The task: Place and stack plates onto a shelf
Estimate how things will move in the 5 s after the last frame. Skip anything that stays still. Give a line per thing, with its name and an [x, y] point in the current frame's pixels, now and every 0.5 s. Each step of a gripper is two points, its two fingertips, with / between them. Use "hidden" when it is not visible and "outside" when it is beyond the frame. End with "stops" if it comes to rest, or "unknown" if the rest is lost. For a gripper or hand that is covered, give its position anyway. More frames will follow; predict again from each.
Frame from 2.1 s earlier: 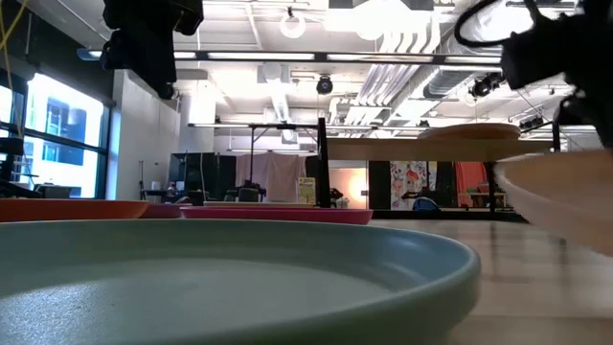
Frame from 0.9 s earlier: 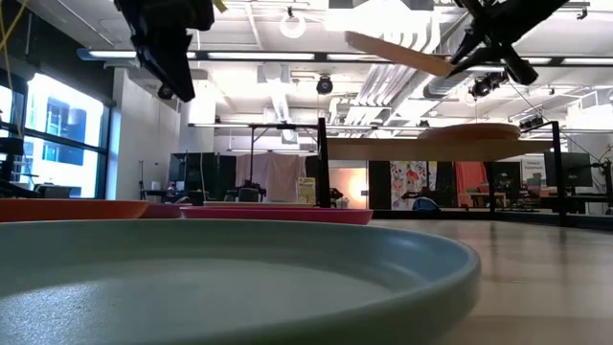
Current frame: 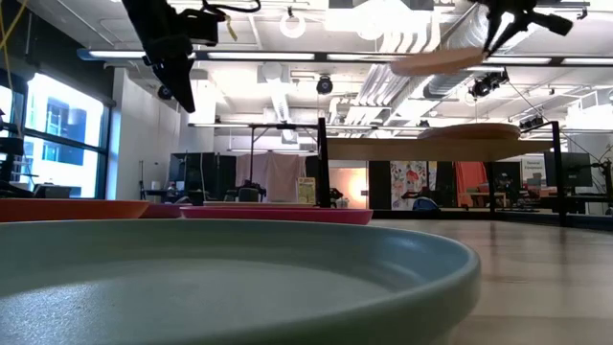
peach plate: [438, 62] [456, 105] [461, 121] [466, 124] [466, 124] [465, 122] [464, 125] stops
robot's left gripper: [193, 111]/[194, 111] [192, 112]/[193, 112] [192, 112]/[193, 112] [192, 112]/[193, 112] [192, 112]/[193, 112] [192, 113]/[193, 112] [192, 112]/[193, 112] [190, 113]/[190, 111] [167, 117]/[168, 112] [158, 107]/[161, 99] [171, 123]/[177, 109]
robot's right gripper: [482, 59]/[482, 59] [499, 100]/[499, 100] [506, 118]/[506, 118] [512, 120]/[512, 120] [513, 120]/[513, 120] [510, 120]/[510, 120] [503, 117]/[514, 119] [487, 88]/[497, 94] [466, 59]/[475, 68] [448, 30]/[456, 43] [454, 15]/[460, 33]

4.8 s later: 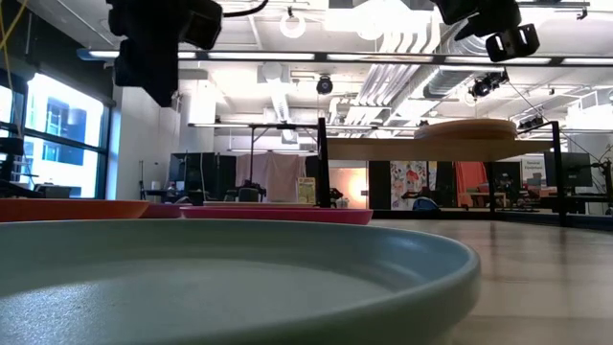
pale green plate: [201, 287] [201, 287] [201, 287] [201, 287] [186, 285] [195, 195] [211, 83] [274, 89] [304, 96] [313, 98] [350, 77]
robot's left gripper: [170, 106]/[175, 93] [158, 148]/[166, 131] [124, 203]/[131, 189] [105, 256]/[112, 249] [110, 255]/[110, 255] [139, 203]/[139, 203] [204, 140]/[204, 140] [238, 119]/[238, 119] [255, 121]/[256, 121] [260, 121]/[260, 121] [284, 112]/[284, 112]
robot's right gripper: [451, 21]/[457, 37] [461, 18]/[466, 36] [457, 23]/[462, 41] [457, 23]/[461, 41] [454, 26]/[458, 44] [454, 26]/[458, 44] [452, 31]/[456, 48] [425, 54]/[430, 70] [407, 81]/[414, 95] [393, 87]/[401, 101] [393, 90]/[401, 103]

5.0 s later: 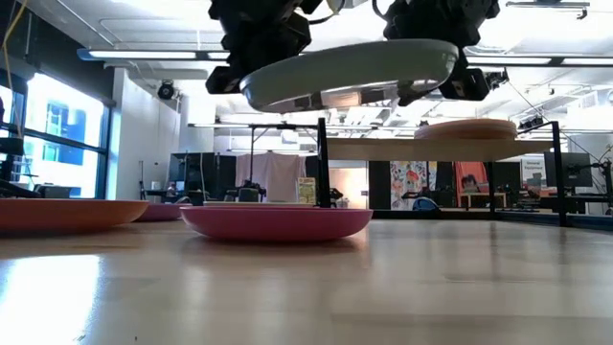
pale green plate: [350, 77] [346, 82] [350, 78] [366, 66] [375, 72] [381, 53] [402, 50] [440, 76] [459, 94] [464, 104] [467, 113]
robot's left gripper: [284, 112]/[284, 112] [280, 114]/[281, 113] [281, 115]/[286, 110] [291, 105]/[302, 93] [273, 88]/[281, 75] [251, 65]/[256, 57] [214, 78]/[216, 75] [207, 86]/[208, 85] stops
robot's right gripper: [393, 90]/[401, 103] [402, 100]/[403, 101] [404, 102]/[404, 102] [412, 107]/[412, 107] [418, 104]/[418, 104] [417, 82]/[417, 82] [444, 71]/[444, 71] [483, 83]/[483, 83] [504, 96]/[504, 96] [506, 114]/[506, 114] [507, 117]/[507, 117]

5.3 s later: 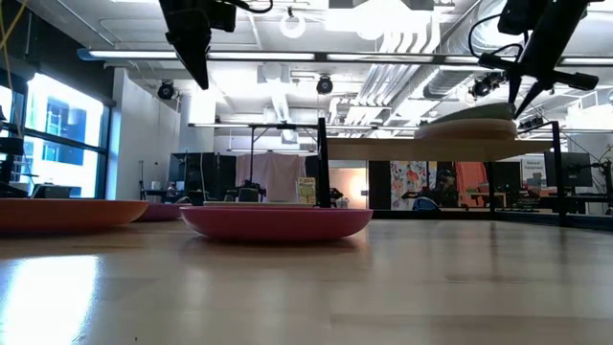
pale green plate: [469, 118] [467, 119] [466, 121] [462, 123] stops
robot's left gripper: [206, 89]/[206, 88] [206, 89]/[206, 88] [206, 89]/[206, 88] [206, 89]/[206, 88] [206, 89]/[206, 88] [206, 89]/[206, 88] [206, 89]/[206, 88] [206, 89]/[206, 88] [206, 89]/[206, 88] [188, 97]/[188, 94] [142, 131]/[141, 129]
robot's right gripper: [507, 117]/[511, 118] [500, 114]/[509, 117] [505, 110]/[515, 113] [502, 110]/[511, 113] [500, 112]/[509, 115] [440, 84]/[447, 90] [408, 110]/[415, 114] [422, 121]/[430, 125] [428, 124]/[436, 127] [383, 80]/[389, 87] [373, 90]/[382, 99]

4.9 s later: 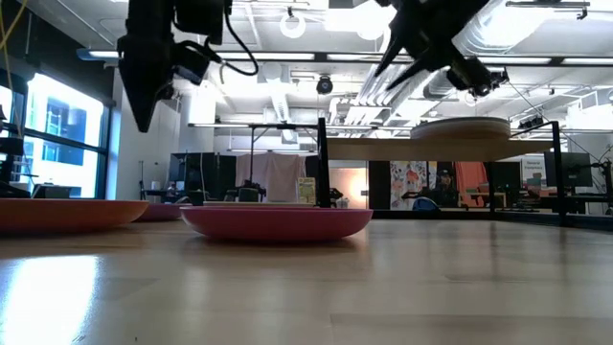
magenta plate: [277, 223] [277, 223] [277, 223] [278, 223] [279, 223] [284, 218] [291, 209] [302, 194] [324, 156] [346, 117] [363, 86]
robot's left gripper: [144, 131]/[144, 129] [142, 128]/[144, 126] [136, 125]/[139, 122] [138, 125]/[141, 122] [151, 124]/[154, 121] [151, 124]/[155, 121] [153, 125]/[156, 122] [152, 125]/[156, 122] [153, 125]/[157, 122] [169, 125]/[171, 124] [174, 126]/[174, 125]
robot's right gripper: [377, 78]/[386, 87] [357, 137]/[366, 145] [366, 182]/[376, 188] [367, 212]/[377, 216] [363, 212]/[373, 216] [358, 221]/[369, 226] [365, 223]/[366, 223] [371, 175]/[371, 175] [394, 110]/[394, 110] [403, 89]/[403, 89] [404, 93]/[404, 93]

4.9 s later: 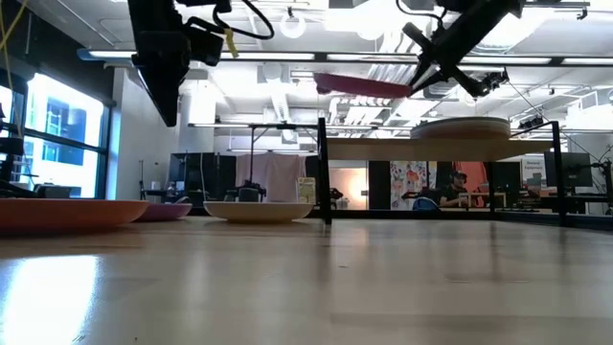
magenta plate: [363, 86] [365, 84] [356, 111] [368, 127] [370, 128] stops
robot's right gripper: [405, 95]/[405, 95] [405, 91]/[405, 91] [397, 114]/[397, 114] [408, 126]/[408, 126] [411, 127]/[411, 127] [414, 129]/[414, 129] [412, 129]/[412, 129] [416, 131]/[416, 131] [416, 131]/[416, 131] [407, 125]/[414, 129] [396, 119]/[403, 125]

